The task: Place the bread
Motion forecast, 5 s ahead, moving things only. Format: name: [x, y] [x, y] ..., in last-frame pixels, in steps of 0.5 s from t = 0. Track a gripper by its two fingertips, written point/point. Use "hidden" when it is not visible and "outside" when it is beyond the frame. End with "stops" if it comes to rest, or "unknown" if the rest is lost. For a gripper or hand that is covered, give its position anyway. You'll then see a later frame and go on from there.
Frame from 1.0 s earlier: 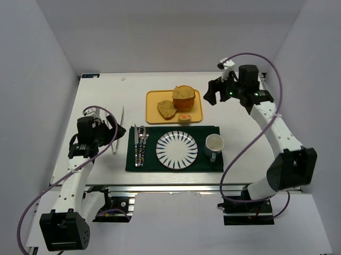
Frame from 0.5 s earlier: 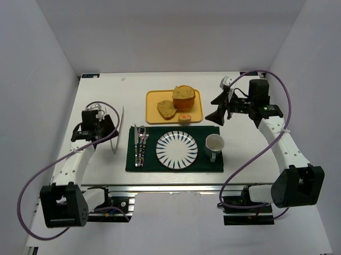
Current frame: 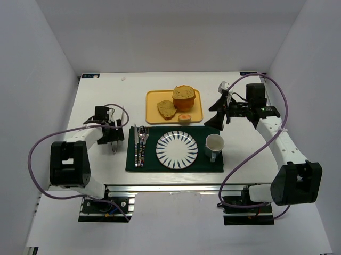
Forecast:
metal tongs: [115, 129] [117, 126] [119, 114] [142, 117] [147, 116] [149, 117] [148, 117] [147, 122] [152, 151] [150, 149] [128, 134]
bread slice: [167, 109] [167, 109] [167, 109] [167, 109] [167, 109] [167, 109] [167, 108] [170, 110] [181, 146] [180, 152] [180, 152]
robot's left gripper: [108, 142]/[122, 140] [114, 132]/[120, 132] [122, 123]/[124, 122] [139, 122]/[143, 120] [143, 123]/[148, 121] [147, 123]/[151, 122] [148, 121]/[150, 121] [145, 129]/[146, 128] [151, 158]/[153, 158] [147, 154]/[152, 153] [117, 131]/[121, 130]

